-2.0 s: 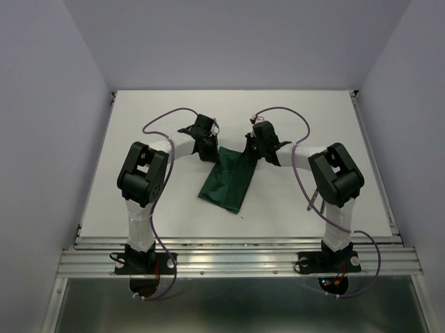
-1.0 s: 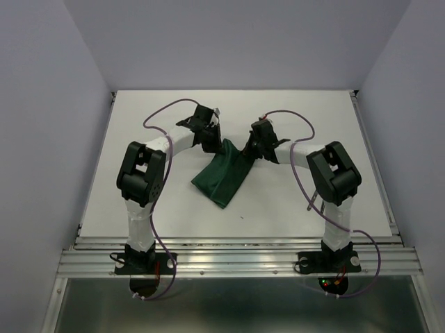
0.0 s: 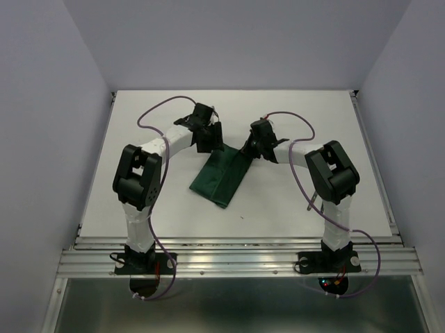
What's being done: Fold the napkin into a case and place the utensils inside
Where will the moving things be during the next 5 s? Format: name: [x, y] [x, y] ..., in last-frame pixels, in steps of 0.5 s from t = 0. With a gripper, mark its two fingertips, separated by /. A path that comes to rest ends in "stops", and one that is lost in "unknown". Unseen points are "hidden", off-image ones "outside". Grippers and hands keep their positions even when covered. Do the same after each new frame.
robot's left gripper: [211, 151]/[223, 149] [187, 174]/[197, 170] [194, 179]/[201, 175] [195, 160]/[207, 156] [207, 158]/[217, 155] [214, 160]/[214, 160] [215, 156]/[215, 156] [226, 155]/[226, 155] [234, 158]/[234, 158] [235, 166]/[235, 166] [235, 168]/[235, 168]

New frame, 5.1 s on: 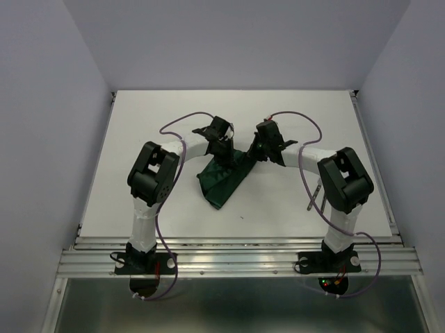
robot's left gripper: [235, 167]/[235, 167] [236, 167]/[236, 167] [236, 167]/[236, 167] [236, 167]/[236, 167] [235, 166]/[235, 166] [237, 164]/[237, 164] [239, 164]/[239, 164] [236, 164]/[243, 165] [234, 158]/[241, 158] [216, 154]/[230, 153] [222, 159]/[226, 159]
robot's right gripper: [247, 154]/[247, 154] [247, 150]/[247, 150] [245, 154]/[245, 154] [241, 150]/[241, 150] [239, 150]/[239, 150] [239, 150]/[239, 150] [243, 156]/[243, 156] [247, 159]/[247, 159] [249, 161]/[249, 161] [246, 161]/[246, 161] [245, 161]/[245, 161]

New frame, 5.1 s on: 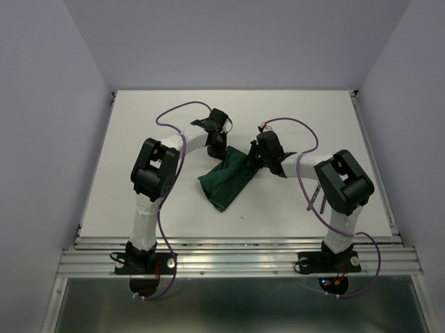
robot's left gripper: [225, 159]/[225, 159] [226, 156]/[226, 156] [237, 157]/[237, 157] [241, 165]/[241, 165] [233, 162]/[242, 162] [221, 153]/[228, 152] [221, 154]/[225, 153] [225, 152]/[225, 152] [235, 152]/[235, 152] [232, 154]/[240, 154] [225, 151]/[231, 150]

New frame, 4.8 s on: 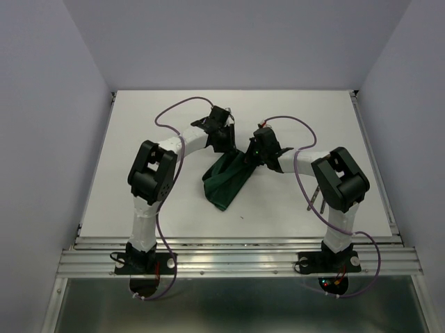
robot's left gripper: [228, 151]/[235, 150] [225, 150]/[228, 150] [229, 150]/[229, 150] [243, 152]/[243, 152] [243, 156]/[243, 156] [243, 160]/[243, 160] [243, 164]/[243, 164] [243, 164]/[243, 164] [244, 165]/[244, 165] [248, 164]/[248, 164] [250, 165]/[250, 165]
robot's right gripper: [243, 159]/[243, 159] [243, 159]/[243, 159] [243, 159]/[243, 159] [243, 159]/[243, 159] [243, 159]/[243, 159] [244, 159]/[244, 159] [251, 156]/[251, 156] [264, 161]/[264, 161] [260, 172]/[260, 172] [256, 173]/[256, 173] [255, 172]/[255, 172]

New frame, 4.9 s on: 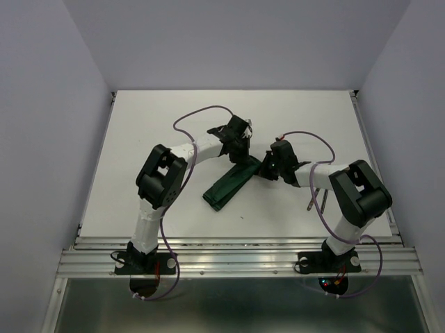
robot's left gripper: [250, 164]/[250, 164] [249, 165]/[253, 164] [250, 168]/[254, 168] [253, 162]/[257, 162] [256, 163]/[257, 163] [258, 171]/[258, 171] [259, 169]/[259, 169] [244, 174]/[244, 174] [221, 183]/[221, 183] [219, 195]/[219, 195] [221, 197]/[221, 197]
robot's right gripper: [255, 172]/[255, 172] [255, 172]/[255, 172] [256, 172]/[256, 172] [258, 171]/[258, 171] [262, 163]/[262, 163] [260, 160]/[262, 161] [263, 155]/[266, 157] [260, 158]/[260, 158] [254, 160]/[254, 160] stops

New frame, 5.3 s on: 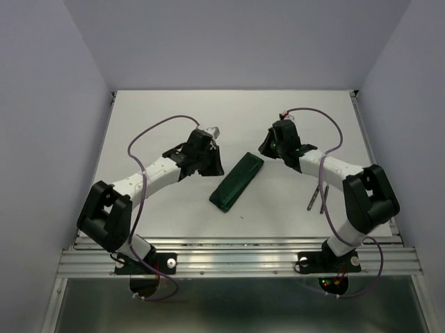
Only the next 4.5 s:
dark green napkin: [236, 182] [236, 182] [236, 182] [236, 182] [236, 182] [235, 184] [232, 187] [230, 188] stops
robot's left gripper: [221, 172]/[223, 172] [240, 157]/[247, 158] [252, 160]/[263, 164] [255, 164]/[262, 167] [256, 166]/[259, 168] [259, 169]/[259, 169] [251, 163]/[251, 163] [247, 170]/[247, 170] [245, 163]/[245, 163] [244, 161]/[244, 161]
robot's right gripper: [260, 148]/[261, 148] [286, 160]/[287, 160] [300, 164]/[301, 165] [299, 164]/[300, 165] [298, 164]/[299, 165] [292, 166]/[293, 166] [268, 166]/[272, 166] [251, 171]/[254, 171] [247, 172]/[251, 171] [242, 169]/[246, 169]

